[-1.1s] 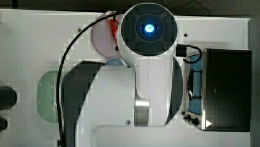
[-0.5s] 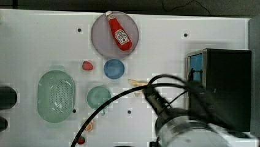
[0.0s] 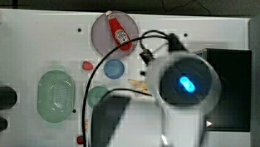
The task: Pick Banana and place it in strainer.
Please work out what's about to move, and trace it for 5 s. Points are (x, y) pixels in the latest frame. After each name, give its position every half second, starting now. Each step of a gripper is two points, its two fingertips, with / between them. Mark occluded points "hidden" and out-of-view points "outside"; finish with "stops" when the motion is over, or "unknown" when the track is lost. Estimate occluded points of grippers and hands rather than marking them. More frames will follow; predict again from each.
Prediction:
peeled yellow banana: (141, 87) hidden (141, 87) (141, 87) (141, 87) (142, 88) (122, 86) (92, 83) (61, 86) (29, 109) (48, 103)
gripper: (164, 83)/(147, 61) (151, 94)/(140, 80) (152, 97)/(140, 83) (153, 98)/(143, 84) (143, 97)/(137, 90) (146, 92)/(141, 86) (149, 91)/(144, 84) (135, 69)/(127, 61) (50, 92)/(42, 87) (26, 114)/(17, 108) (46, 113)/(33, 99)

